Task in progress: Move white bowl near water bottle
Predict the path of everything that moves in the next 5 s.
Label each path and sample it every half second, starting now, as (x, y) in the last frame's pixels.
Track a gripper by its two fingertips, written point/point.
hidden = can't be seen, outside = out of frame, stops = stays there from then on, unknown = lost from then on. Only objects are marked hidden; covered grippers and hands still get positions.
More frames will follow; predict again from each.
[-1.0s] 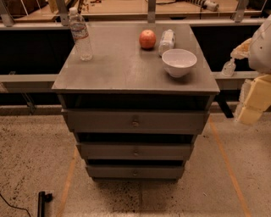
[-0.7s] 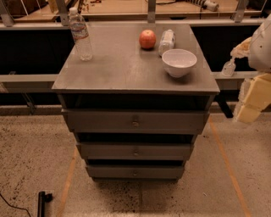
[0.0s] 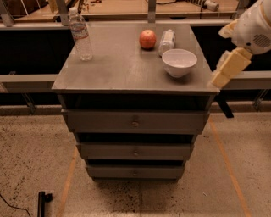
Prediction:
robot gripper: (211, 86)/(220, 33) (190, 73)/(201, 30) (174, 67)/(184, 31) (174, 75)/(186, 41) (175, 81)/(188, 49) (175, 85)/(188, 52) (176, 84)/(190, 48) (177, 81)/(193, 41) (172, 83)/(187, 41) (165, 86)/(176, 49) (163, 79)/(169, 57)

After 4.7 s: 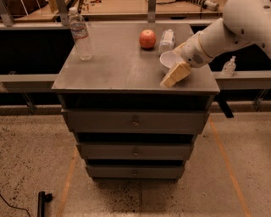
white bowl: (177, 64) (177, 65) (170, 62) (157, 55) (141, 50) (123, 47) (105, 43) (97, 46) (96, 53) (98, 58) (98, 58)
robot gripper: (163, 85)/(173, 51) (162, 76)/(167, 61) (160, 69)/(163, 62) (153, 61)/(155, 54) (142, 58)/(142, 50) (127, 56)/(126, 48) (113, 55)/(111, 46) (104, 57)/(102, 49) (104, 63)/(100, 49) (110, 73)/(98, 43) (123, 74)/(107, 29)

